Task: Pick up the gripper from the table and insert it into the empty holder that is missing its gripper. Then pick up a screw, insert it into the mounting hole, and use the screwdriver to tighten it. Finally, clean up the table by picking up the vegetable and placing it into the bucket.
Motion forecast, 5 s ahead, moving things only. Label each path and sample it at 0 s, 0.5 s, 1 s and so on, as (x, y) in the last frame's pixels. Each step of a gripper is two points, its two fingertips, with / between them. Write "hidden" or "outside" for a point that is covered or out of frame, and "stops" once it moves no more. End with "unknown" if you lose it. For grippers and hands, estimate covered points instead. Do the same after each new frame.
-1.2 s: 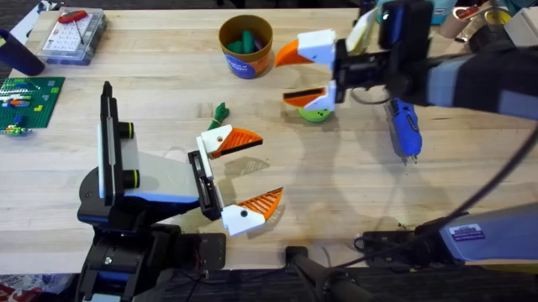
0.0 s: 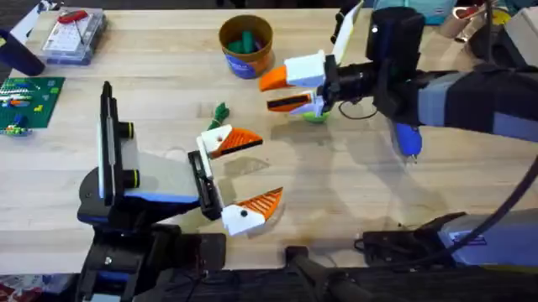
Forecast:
robot's right gripper: (265, 87)/(272, 104) (249, 101)/(255, 118) (243, 118)/(251, 134) (246, 130)/(253, 143) (246, 122)/(250, 133) (253, 127)/(257, 136) (248, 127)/(252, 138) (245, 130)/(248, 137) (248, 136)/(248, 136) stops

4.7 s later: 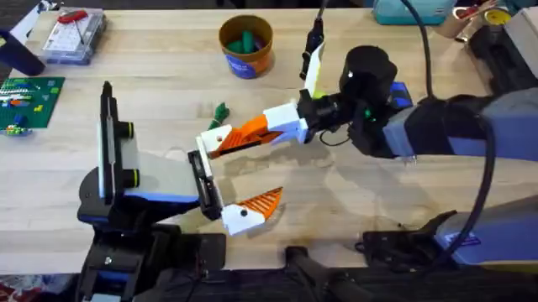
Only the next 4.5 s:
robot's right gripper: (247, 136)/(247, 136) (246, 134)/(246, 134) (247, 135)/(247, 135) (247, 134)/(247, 134) (244, 132)/(244, 132) (242, 131)/(242, 131) (236, 124)/(244, 137) (241, 115)/(249, 130) (262, 62)/(274, 83) (305, 60)/(335, 67)

